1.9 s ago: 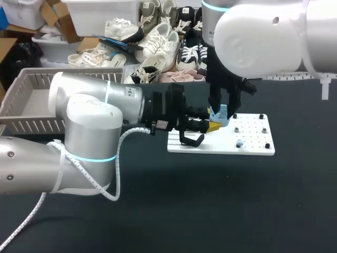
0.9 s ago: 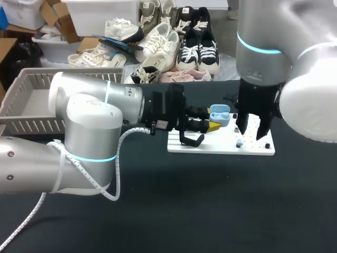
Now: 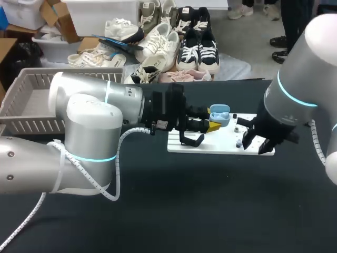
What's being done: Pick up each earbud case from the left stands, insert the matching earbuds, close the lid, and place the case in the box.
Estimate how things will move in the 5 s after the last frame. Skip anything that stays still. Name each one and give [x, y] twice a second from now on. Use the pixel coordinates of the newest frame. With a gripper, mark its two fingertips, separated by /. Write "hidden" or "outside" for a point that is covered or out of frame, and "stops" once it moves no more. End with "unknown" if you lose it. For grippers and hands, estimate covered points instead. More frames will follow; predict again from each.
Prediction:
light blue earbud case: [220, 115] [220, 115] [218, 112] [212, 110] [209, 107] stops
light blue earbud: [224, 115] [224, 115] [223, 112] [216, 110] [214, 106] stops
robot's left gripper: [218, 117]/[219, 125] [218, 117]/[219, 125] [217, 116]/[218, 124] [210, 113]/[211, 120] [208, 108]/[208, 115] stops
robot's right gripper: [248, 147]/[259, 151] [246, 148]/[256, 152] [243, 147]/[253, 150] [242, 147]/[251, 150] [240, 146]/[250, 149] [239, 144]/[249, 147] [237, 144]/[246, 148] [236, 142]/[246, 146] [237, 143]/[246, 147] [237, 144]/[245, 147] [237, 145]/[243, 147]

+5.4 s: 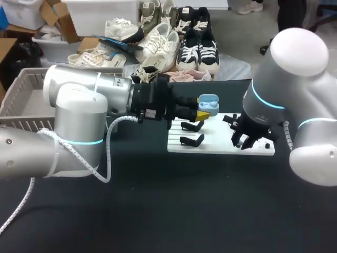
light blue earbud: [240, 143] hidden hidden hidden hidden hidden hidden hidden [213, 102] stops
robot's right gripper: [238, 145]/[243, 147] [239, 144]/[244, 146] [243, 150]/[249, 151] [248, 159]/[253, 158] [248, 155]/[253, 153] [233, 136]/[238, 134] [216, 117]/[221, 114] [212, 104]/[216, 101] [209, 101]/[213, 98] [207, 101]/[211, 99] [206, 102]/[211, 99]

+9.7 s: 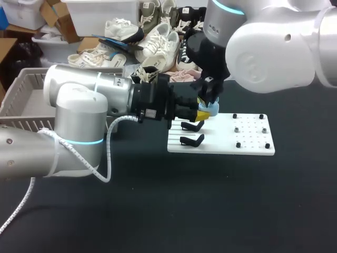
light blue earbud case: [209, 105] [209, 105] [209, 105] [209, 105] [209, 105] [209, 106] [209, 107] [209, 108] [201, 105] [162, 93] [115, 92]
robot's left gripper: [208, 107]/[208, 114] [208, 108]/[208, 115] [208, 107]/[208, 114] [208, 107]/[208, 114] [208, 107]/[208, 114] [208, 107]/[208, 114] [208, 107]/[208, 114] [208, 107]/[208, 115] [205, 104]/[205, 111] [161, 90]/[162, 97] [111, 95]/[112, 102]
robot's right gripper: [206, 104]/[210, 101] [205, 104]/[209, 102] [204, 105]/[210, 101] [203, 98]/[210, 93] [211, 82]/[220, 78] [211, 89]/[219, 86] [209, 93]/[217, 90] [210, 96]/[218, 93] [228, 103]/[238, 102] [245, 126]/[255, 127] [241, 131]/[251, 132]

